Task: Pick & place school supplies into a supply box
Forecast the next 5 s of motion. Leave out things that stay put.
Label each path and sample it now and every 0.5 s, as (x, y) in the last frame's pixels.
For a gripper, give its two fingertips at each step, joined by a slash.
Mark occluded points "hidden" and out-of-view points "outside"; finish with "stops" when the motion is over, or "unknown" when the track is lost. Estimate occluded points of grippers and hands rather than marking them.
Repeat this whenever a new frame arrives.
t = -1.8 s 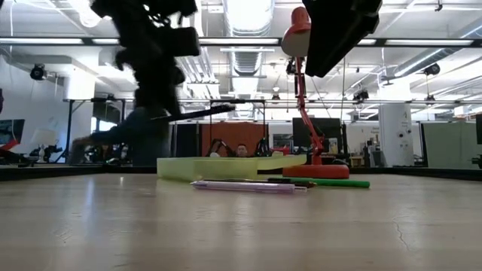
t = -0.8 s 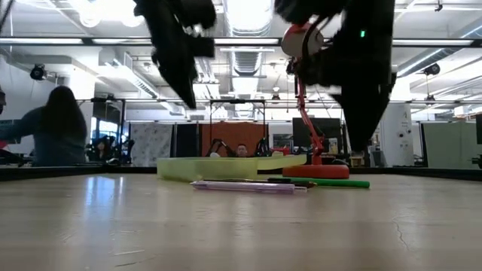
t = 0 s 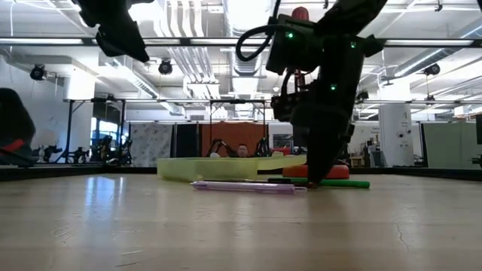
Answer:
green marker: (322, 182) (270, 130) (225, 109) (212, 172) stops
lilac pen: (249, 187) (249, 187) (249, 187) (249, 187) (249, 187) (249, 187) (239, 187) (221, 164) (205, 136) (206, 152) (207, 167)
robot's left gripper: (146, 61)/(144, 51) (149, 51)/(147, 41) (138, 48)/(134, 36) (122, 61)/(118, 48) (192, 109)/(183, 104) (241, 153)/(233, 156) (219, 202)/(214, 204) (187, 131)/(186, 131) (194, 133)/(192, 134) (185, 110)/(184, 110) (137, 67)/(135, 50)
robot's right gripper: (319, 207)/(322, 203) (274, 147)/(274, 147) (217, 110)/(219, 111) (225, 128)/(235, 131) (298, 60)/(304, 62) (363, 66)/(372, 68) (382, 72)/(390, 73) (385, 82)/(393, 81) (348, 69)/(358, 76) (312, 127)/(317, 128) (269, 178)/(277, 179)

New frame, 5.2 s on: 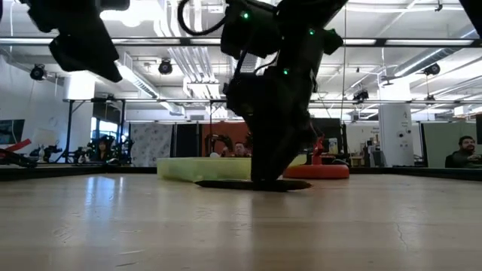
brown pen: (258, 184) (254, 188) (254, 188) (256, 189) (258, 189) (273, 187) (273, 169) (222, 114) (214, 170) stops
black click pen: (247, 185) (233, 189) stops
robot's left gripper: (120, 79)/(118, 61) (126, 67)/(123, 48) (126, 68)/(123, 48) (126, 68)/(123, 48) (125, 68)/(123, 48) (125, 68)/(123, 48) (126, 68)/(123, 49) (126, 68)/(123, 48) (132, 60)/(128, 39) (162, 108)/(137, 100) (223, 121)/(205, 117)
robot's right gripper: (256, 183)/(266, 185) (237, 163)/(249, 169) (244, 199)/(257, 199) (249, 160)/(260, 172) (248, 180)/(261, 183) (272, 193)/(282, 192) (294, 194)/(294, 193) (219, 108)/(219, 108) (212, 113)/(222, 116) (303, 60)/(311, 63) (372, 68)/(385, 74)

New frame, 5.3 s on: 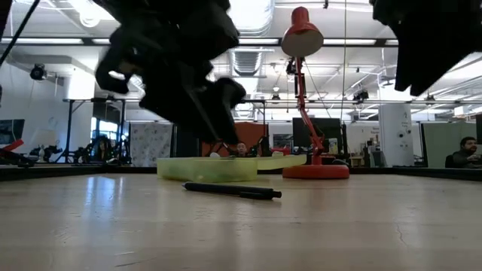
black click pen: (232, 190) (233, 190) (187, 170) (194, 163) (197, 159) (196, 160) (196, 160) (194, 160) (186, 161) stops
robot's left gripper: (233, 138)/(213, 135) (230, 209)/(215, 212) (179, 172)/(178, 172) (204, 114)/(204, 115) (200, 138)/(192, 141) (207, 17)/(207, 4) (190, 101)/(191, 101) (198, 149)/(199, 153) (221, 135)/(224, 138) (174, 137)/(174, 140) (175, 135)/(175, 135)
robot's right gripper: (399, 91)/(412, 95) (418, 100)/(432, 103) (414, 109)/(426, 110) (383, 105)/(398, 108) (365, 99)/(379, 105) (324, 69)/(330, 82) (302, 39)/(310, 54) (317, 69)/(329, 82) (316, 71)/(329, 83) (315, 73)/(328, 83) (317, 77)/(330, 86)

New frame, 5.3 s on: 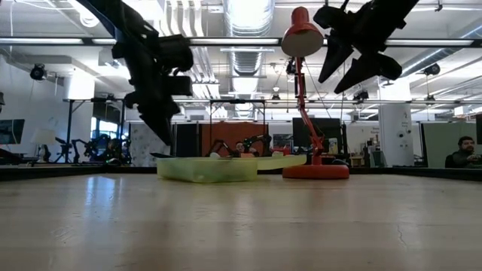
translucent yellow-green supply box: (228, 168) (228, 168) (228, 168) (228, 168) (228, 168) (229, 169) (231, 170) (237, 172) stops
lilac pen: (207, 170) (205, 158) (209, 170) (209, 170) (210, 170) (211, 171) (212, 173) stops
black click pen: (186, 161) (192, 164) (205, 169) (205, 169) (205, 169) (206, 170) stops
robot's left gripper: (169, 143)/(169, 143) (184, 159)/(184, 159) (190, 150)/(190, 150) (197, 141)/(197, 141) (207, 118)/(207, 118) (209, 166)/(209, 166) (228, 162)/(228, 162) (217, 130)/(217, 130) (209, 137)/(209, 137) (203, 145)/(203, 145) (187, 161)/(187, 161)
robot's right gripper: (320, 83)/(334, 92) (320, 83)/(334, 92) (320, 83)/(334, 92) (321, 84)/(334, 93) (286, 98)/(301, 110) (303, 118)/(320, 125) (309, 114)/(326, 120) (358, 116)/(379, 120) (368, 117)/(392, 127) (331, 138)/(349, 159) (316, 160)/(331, 180)

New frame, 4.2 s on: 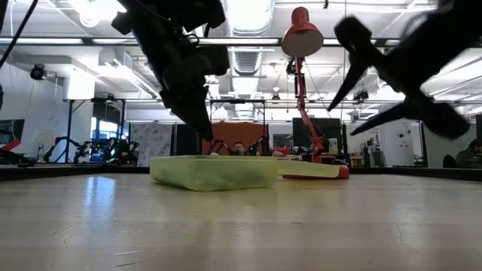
translucent yellow-green supply box: (237, 172) (237, 172) (237, 172) (233, 172) (226, 168) (226, 155) (211, 138) (232, 145) (238, 147) stops
black pen: (215, 180) (215, 180) (215, 180) (214, 180) (210, 181) (221, 187) (205, 187) (232, 189) (240, 189) stops
green marker: (215, 178) (215, 178) (215, 178) (214, 178) (211, 178) (233, 179) (224, 178) (258, 179) (267, 179) stops
lilac pen: (215, 175) (215, 175) (215, 175) (213, 175) (210, 175) (223, 174) (211, 169) (236, 173) (243, 173) stops
brown pen: (216, 178) (216, 178) (216, 178) (214, 178) (208, 179) (209, 181) (190, 178) (212, 182) (219, 183) stops
black click pen: (209, 172) (209, 172) (209, 172) (206, 172) (201, 171) (200, 167) (187, 161) (207, 164) (213, 164) (214, 165) (219, 168)
robot's left gripper: (209, 138)/(209, 138) (194, 155)/(194, 155) (186, 162)/(186, 162) (186, 162)/(186, 162) (192, 160)/(192, 160) (208, 142)/(208, 142) (222, 93)/(222, 93) (217, 99)/(217, 99) (181, 112)/(181, 112) (171, 146)/(171, 146) (198, 169)/(198, 169)
robot's right gripper: (329, 113)/(350, 133) (320, 153)/(336, 174) (314, 159)/(328, 178) (308, 159)/(321, 176) (305, 165)/(311, 170) (293, 142)/(294, 143) (279, 107)/(281, 108) (293, 125)/(294, 125) stops

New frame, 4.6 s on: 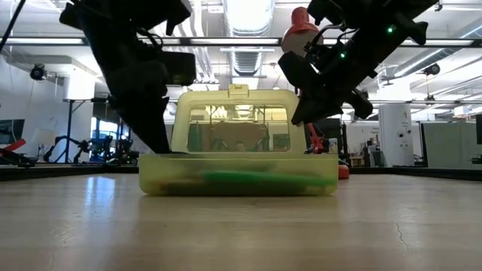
translucent yellow-green supply box: (238, 147) (239, 147) (240, 148) (241, 148) (242, 149) (242, 148) (239, 141) (236, 134) (244, 131) (256, 132) (258, 132)
black pen: (240, 189) (239, 189) (239, 189) (238, 189) (239, 190) (238, 191) (233, 191) (228, 192) (243, 194) (264, 195) (267, 196)
green marker: (267, 179) (268, 177) (270, 175) (271, 175) (270, 178) (269, 181) (265, 182) (262, 184) (280, 184) (301, 185) (304, 185)
lilac pen: (244, 173) (245, 173) (245, 173) (246, 173) (248, 174) (250, 175) (248, 175) (246, 176) (259, 177) (278, 178) (282, 178)
brown pen: (220, 183) (220, 181) (219, 180) (220, 179) (225, 181) (228, 183) (223, 184) (217, 184) (230, 185) (248, 186) (252, 187)
black click pen: (215, 166) (220, 169) (225, 172) (230, 175) (232, 178) (233, 182) (229, 182) (226, 183) (238, 185) (256, 186) (260, 187)
robot's left gripper: (166, 157)/(166, 157) (209, 175)/(209, 175) (215, 131)/(215, 131) (210, 166)/(210, 166) (233, 109)/(233, 109) (223, 152)/(223, 152) (222, 168)/(222, 168) (233, 155)/(233, 155) (235, 132)/(235, 132) (232, 114)/(232, 114) (220, 90)/(220, 90)
robot's right gripper: (293, 124)/(295, 124) (293, 124)/(295, 125) (296, 127)/(297, 128) (298, 129)/(300, 129) (299, 130)/(300, 130) (298, 127)/(299, 128) (299, 108)/(300, 108) (307, 100)/(308, 100) (310, 104)/(311, 104) stops

